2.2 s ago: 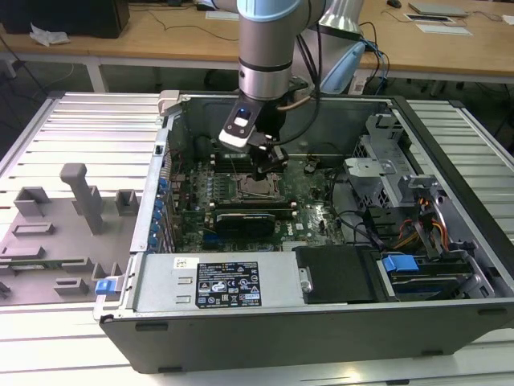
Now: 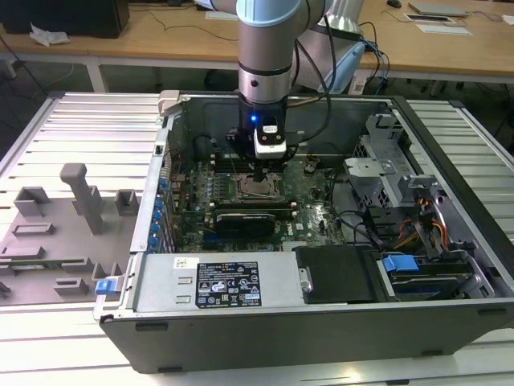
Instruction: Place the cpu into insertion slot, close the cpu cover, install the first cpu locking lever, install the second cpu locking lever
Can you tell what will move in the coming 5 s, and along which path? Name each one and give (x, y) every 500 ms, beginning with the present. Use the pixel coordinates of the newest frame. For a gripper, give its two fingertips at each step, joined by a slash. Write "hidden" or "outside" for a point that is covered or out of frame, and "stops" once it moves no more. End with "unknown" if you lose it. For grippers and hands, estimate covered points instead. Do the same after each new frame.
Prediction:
gripper: (260, 179)/(260, 179) (260, 180)/(259, 180) (260, 180)/(259, 180) (259, 180)/(259, 180) (259, 180)/(259, 180) (257, 183)/(257, 183) (250, 183)/(250, 183) stops

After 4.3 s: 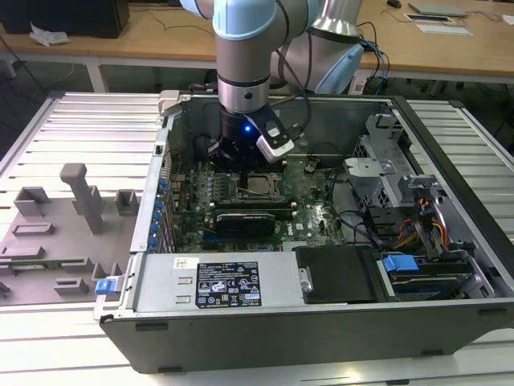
gripper: (244, 184)/(243, 184) (245, 184)/(245, 185) (247, 184)/(246, 184) (247, 181)/(247, 181) (252, 181)/(251, 181) (259, 179)/(258, 179) (260, 171)/(259, 171) stops

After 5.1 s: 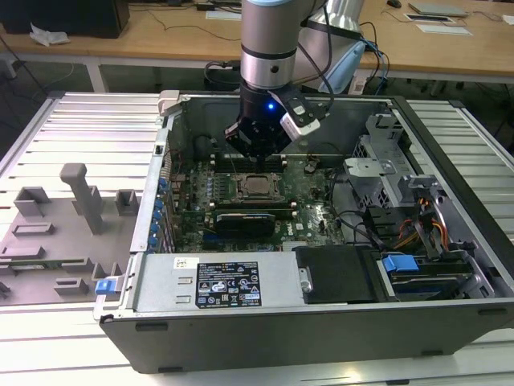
gripper: (260, 170)/(259, 170) (251, 170)/(251, 170) (239, 169)/(239, 169) (224, 168)/(224, 168) (222, 165)/(222, 165) (223, 161)/(223, 161) (221, 159)/(221, 159) (220, 153)/(220, 153) (221, 152)/(221, 152) (229, 152)/(229, 152) (239, 153)/(238, 153)

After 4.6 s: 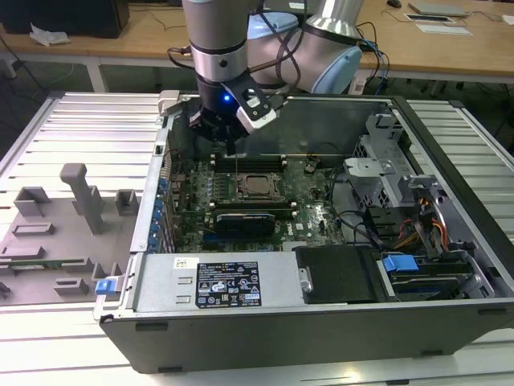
metal CPU locking lever: (236, 163) (241, 164) (246, 166) (251, 167) stops
gripper: (231, 152)/(231, 152) (241, 153)/(241, 153) (249, 154)/(249, 154) (253, 154)/(253, 154) (259, 154)/(259, 154) (261, 158)/(260, 158) stops

